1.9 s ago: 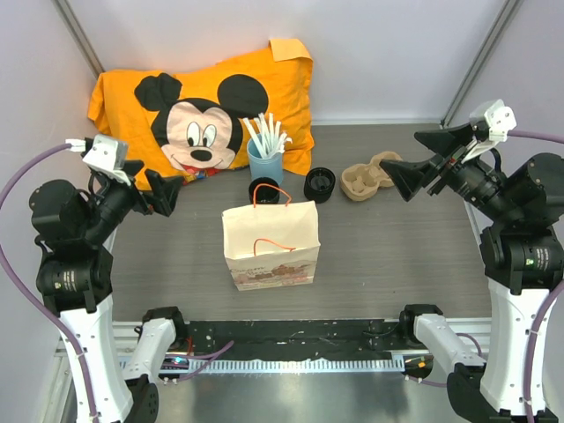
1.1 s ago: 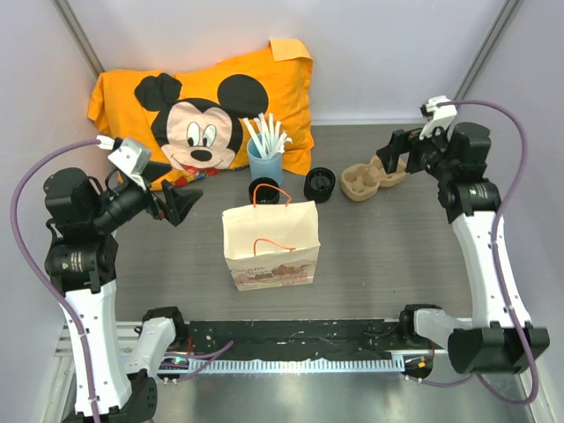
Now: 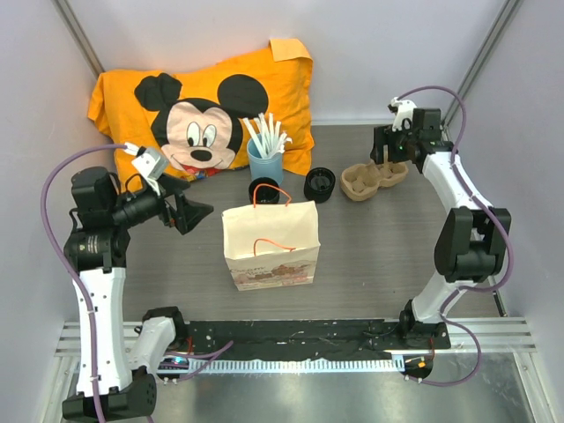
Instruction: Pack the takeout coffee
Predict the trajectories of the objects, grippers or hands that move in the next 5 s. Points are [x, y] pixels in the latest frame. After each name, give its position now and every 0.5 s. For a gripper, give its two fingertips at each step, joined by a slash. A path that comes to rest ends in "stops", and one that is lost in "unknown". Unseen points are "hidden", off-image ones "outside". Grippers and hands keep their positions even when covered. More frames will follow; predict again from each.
robot's right gripper: [372, 156]/[394, 151] [371, 169]/[388, 165] [368, 172]/[383, 167] [366, 176]/[379, 171] [370, 180]/[383, 175] [368, 175]/[381, 170] [368, 174]/[382, 168] [369, 176]/[379, 172] [371, 175]/[377, 173] [371, 173]/[376, 171] [372, 167]/[377, 166]

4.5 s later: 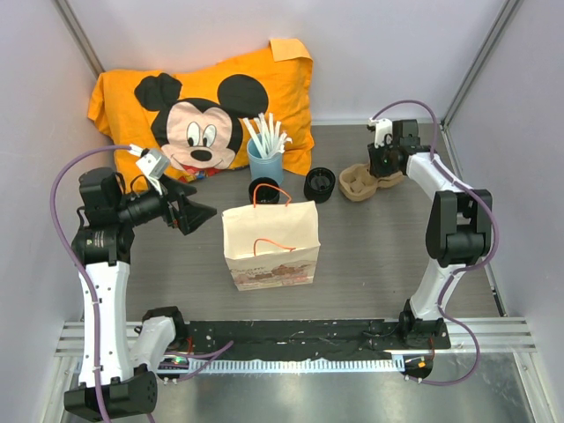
brown pulp cup carrier: [371, 174] [371, 174] [371, 174] [371, 174] [371, 174] [373, 168] [376, 161] [384, 149] [390, 146] [391, 154] [388, 161]
robot's left gripper: [196, 189]/[216, 208] [196, 189]/[216, 208] [196, 189]/[215, 208] [196, 189]/[215, 208] [196, 188]/[215, 207] [195, 188]/[215, 207] [195, 186]/[215, 205] [214, 158]/[231, 186] [239, 179]/[248, 209] [246, 191]/[252, 217] [244, 194]/[247, 212]
robot's right gripper: [371, 172]/[376, 171] [371, 168]/[379, 165] [365, 177]/[382, 170] [368, 178]/[379, 173] [368, 177]/[378, 174] [370, 174]/[378, 170] [375, 160]/[382, 157] [386, 141]/[395, 137] [395, 147]/[404, 142] [393, 154]/[401, 148] [388, 163]/[396, 157]

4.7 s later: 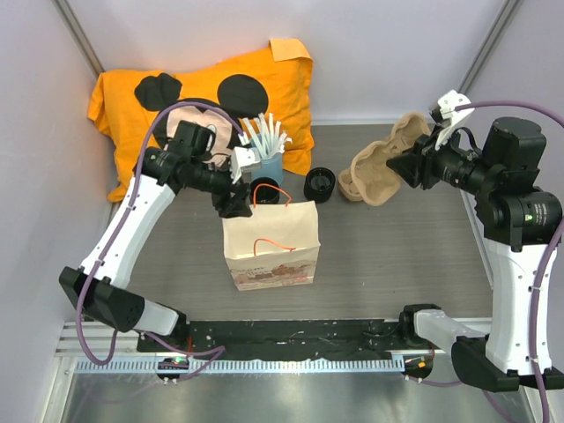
brown pulp cup carrier: [389, 160] [388, 163] [386, 166] [377, 167] [356, 165] [317, 151] [296, 138] [261, 146] [258, 162] [256, 178] [255, 190]
paper bag with orange handles: [271, 244] [271, 243] [271, 242] [271, 242] [268, 242] [266, 234] [259, 218] stops
robot's left gripper: [248, 194]/[252, 214] [242, 193]/[244, 210] [239, 196]/[240, 209] [238, 201]/[239, 204] [237, 209]/[237, 209] [233, 203]/[233, 203] [221, 188]/[221, 188] [218, 192]/[218, 192] [220, 194]/[220, 194] [217, 193]/[217, 193] [214, 192]/[215, 192]
robot's right gripper: [390, 160]/[398, 154] [387, 165]/[395, 159] [386, 168]/[394, 162] [385, 169]/[393, 162] [359, 166]/[365, 160] [319, 150]/[325, 143] [297, 141]/[303, 134] [263, 149]/[269, 142] [248, 176]/[254, 169] [259, 184]/[265, 178] [256, 192]/[262, 186]

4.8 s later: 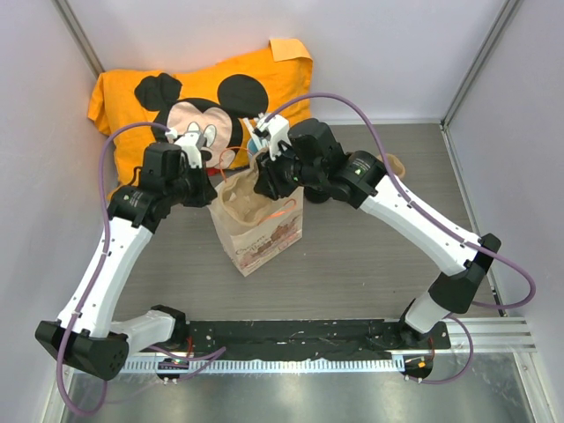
brown pulp cup carrier: [256, 189] [253, 193] [251, 196] [253, 201] [255, 195] [254, 189] [251, 190] [253, 196] [254, 194] [255, 192] [253, 198]
robot's right gripper: [257, 188]/[263, 182] [257, 196]/[264, 191] [253, 196]/[260, 190] [254, 201]/[260, 195] [256, 198]/[262, 193] [258, 190]/[265, 185] [256, 188]/[263, 183] [258, 196]/[265, 191] [261, 189]/[268, 184] [264, 189]/[271, 184] [261, 192]/[267, 187]

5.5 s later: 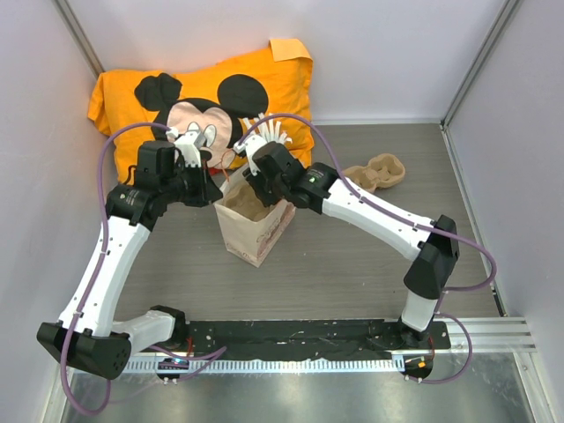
brown pulp cup carrier: [253, 199] [251, 203] [252, 202] [254, 203] [253, 207] [252, 208] [250, 208] [248, 209] [248, 213] stops
robot's right gripper: [259, 194]/[266, 189] [256, 201]/[262, 195] [256, 198]/[261, 191] [257, 199]/[262, 192] [257, 202]/[262, 196] [255, 204]/[260, 197] [253, 204]/[258, 197] [252, 204]/[257, 197] [247, 206]/[258, 192] [242, 187]/[255, 170] [252, 168]/[268, 147]

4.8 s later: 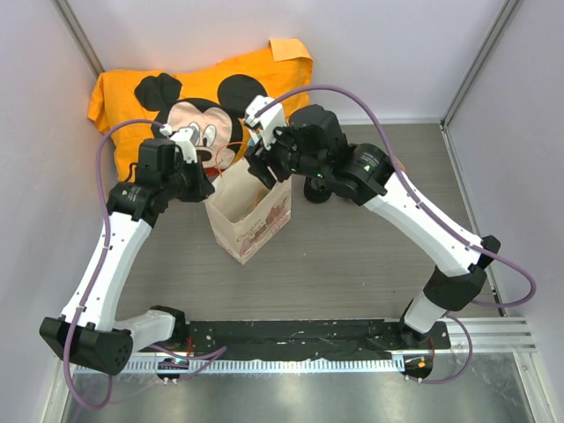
paper bag with orange handles: [248, 209] [248, 209] [248, 209] [248, 208] [248, 208] [250, 207] [250, 196] [249, 203] [250, 207] stops
robot's left gripper: [212, 188]/[213, 188] [211, 188]/[214, 188] [207, 177]/[221, 178] [206, 171]/[229, 173] [214, 156]/[233, 158] [226, 152]/[231, 153] [228, 138]/[229, 138] [227, 131]/[227, 132] [233, 166]/[233, 166] [231, 155]/[231, 155] [231, 154]/[232, 154]
robot's right gripper: [250, 169]/[265, 148] [255, 178]/[271, 155] [269, 178]/[286, 149] [295, 194]/[299, 156] [284, 201]/[281, 171] [276, 188]/[276, 181] [271, 171]/[271, 171] [269, 157]/[269, 157] [276, 198]/[276, 197] [272, 182]/[272, 182] [274, 191]/[274, 190]

